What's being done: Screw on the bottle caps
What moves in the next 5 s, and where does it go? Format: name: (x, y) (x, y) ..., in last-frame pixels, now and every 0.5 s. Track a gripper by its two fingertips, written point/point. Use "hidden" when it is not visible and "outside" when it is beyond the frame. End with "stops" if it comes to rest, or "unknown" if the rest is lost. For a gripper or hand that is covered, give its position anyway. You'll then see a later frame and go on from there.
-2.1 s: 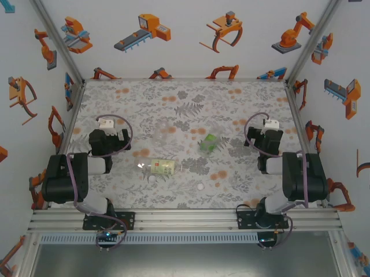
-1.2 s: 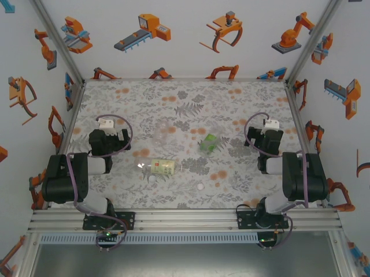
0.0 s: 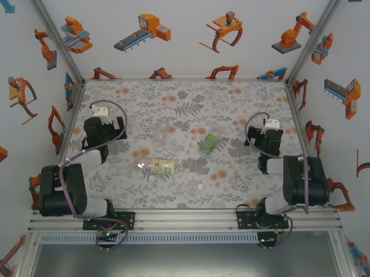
clear bottle with green label: (210, 142) (210, 142) (210, 142) (210, 142) (210, 142) (210, 142) (206, 130) (199, 112) (198, 109) (197, 107) (197, 107)
robot's left gripper: (105, 122)/(124, 121) (121, 121)/(140, 118) (168, 123)/(187, 122) (197, 130)/(217, 133) (202, 137)/(219, 142) (207, 143)/(218, 148) (205, 136)/(214, 140) (191, 109)/(199, 111) (192, 98)/(195, 106) (200, 108)/(201, 119) (202, 104)/(203, 121)
robot's right gripper: (252, 128)/(270, 131) (244, 118)/(262, 120) (242, 130)/(258, 136) (244, 133)/(261, 140) (241, 139)/(257, 147) (239, 142)/(252, 150) (236, 129)/(249, 137) (233, 102)/(242, 106) (209, 85)/(212, 77) (194, 93)/(192, 80) (190, 96)/(189, 86)

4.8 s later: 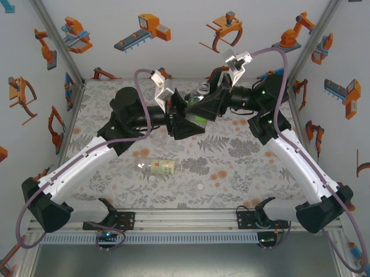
clear bottle with green label: (198, 107) (196, 106) (197, 104) (181, 101) (172, 100) (172, 103) (173, 106) stops
robot's left gripper: (201, 109)/(202, 120) (203, 101)/(203, 120) (205, 107)/(205, 118) (190, 103)/(193, 115) (175, 103)/(182, 112) (176, 105)/(182, 113) (176, 108)/(183, 116) stops
robot's right gripper: (191, 95)/(189, 86) (189, 96)/(187, 86) (188, 92)/(187, 82) (194, 97)/(199, 82) (204, 117)/(215, 112) (221, 147)/(233, 150) (226, 165)/(238, 169) (227, 166)/(237, 170) (227, 168)/(237, 172) stops

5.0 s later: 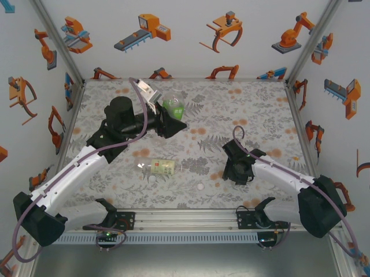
white bottle cap: (233, 186) (233, 186) (233, 186) (233, 186) (225, 180) (211, 169) (209, 164) stops
robot's left gripper: (178, 108)/(184, 115) (178, 108)/(184, 115) (178, 109)/(185, 115) (178, 109)/(184, 115) (178, 110)/(184, 116) (174, 110)/(181, 116) (173, 110)/(180, 116) (173, 111)/(180, 116) stops
robot's right gripper: (228, 171)/(237, 174) (230, 171)/(239, 174) (230, 171)/(240, 175) (232, 174)/(240, 177) (233, 174)/(236, 175) (209, 158)/(212, 159) (213, 154)/(216, 158) (212, 150)/(219, 154) (208, 155)/(216, 155) stops

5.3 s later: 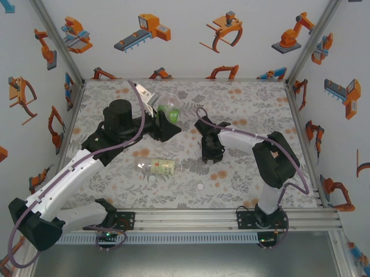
clear bottle with green label: (169, 110) (168, 119) (167, 134) (167, 149) (167, 151) (167, 151) (167, 151) (167, 152) (167, 150) (167, 149) (167, 146)
white bottle cap: (210, 162) (209, 157) hidden hidden (191, 140) (189, 144) (188, 145) (187, 145) (186, 143) (184, 140) (183, 137)
robot's left gripper: (171, 113)/(179, 119) (170, 117)/(178, 123) (166, 130)/(172, 139) (169, 144)/(171, 158) (168, 145)/(169, 159) (169, 144)/(170, 159) (168, 145)/(169, 159) (169, 146)/(170, 161) (171, 148)/(171, 162) (172, 147)/(172, 161) (171, 138)/(174, 152)
robot's right gripper: (206, 154)/(213, 154) (206, 152)/(213, 152) (202, 130)/(209, 129) (191, 123)/(194, 118) (189, 137)/(189, 127) (188, 145)/(187, 135) (185, 145)/(184, 135) (184, 145)/(183, 134) (183, 147)/(182, 136) (183, 143)/(182, 133) (186, 120)/(191, 121)

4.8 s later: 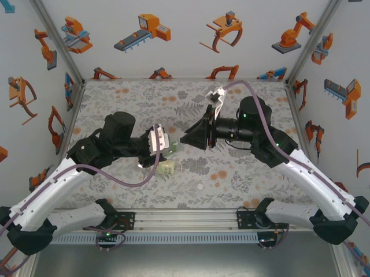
clear bottle with green label: (167, 148) (168, 144) (173, 144) (173, 148) (169, 152) (170, 151) (170, 151) (170, 150) (172, 148) (171, 151) (171, 154)
white bottle cap: (183, 139) (184, 134) (189, 137) (190, 141) (187, 146) (187, 145) (187, 143) (186, 141) (188, 140) (188, 143) (187, 147)
robot's left gripper: (170, 141)/(172, 156) (170, 139)/(173, 152) (176, 138)/(178, 153) (178, 142)/(179, 157) (174, 147)/(175, 162) (173, 146)/(174, 160) (173, 145)/(174, 160) (172, 143)/(175, 157) (174, 142)/(177, 155) (177, 144)/(178, 158) (175, 149)/(176, 163)
robot's right gripper: (181, 127)/(184, 122) (189, 121)/(194, 126) (187, 108)/(200, 111) (195, 132)/(201, 114) (189, 146)/(190, 128) (183, 149)/(183, 133) (183, 145)/(183, 134) (185, 128)/(190, 125) (194, 125)/(198, 130) (191, 127)/(201, 119) (189, 151)/(190, 135)

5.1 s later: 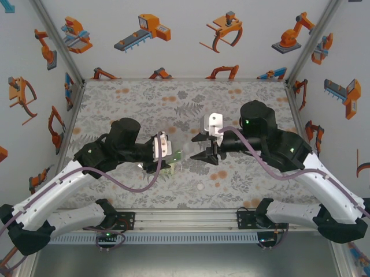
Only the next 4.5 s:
clear bottle with green label: (171, 155) (171, 155) (171, 155) (171, 152) (171, 150) (172, 149) (176, 147) (197, 136) (212, 127) (223, 117)
white bottle cap: (187, 148) (188, 149) (188, 148) (188, 144) (189, 143) (189, 143) (192, 140) (207, 127) (218, 117) (226, 107)
robot's left gripper: (175, 149)/(176, 163) (175, 149)/(176, 164) (174, 149)/(175, 163) (175, 146)/(177, 160) (174, 144)/(176, 157) (176, 142)/(178, 156) (176, 141)/(179, 158) (176, 137)/(181, 161) (160, 131)/(173, 143) (160, 139)/(171, 149)
robot's right gripper: (188, 152)/(188, 137) (185, 151)/(185, 139) (184, 148)/(185, 138) (190, 129)/(195, 130) (193, 128)/(197, 132) (192, 127)/(198, 132) (193, 127)/(198, 131) (206, 117)/(212, 120) (220, 99)/(228, 100) (224, 95)/(231, 95)

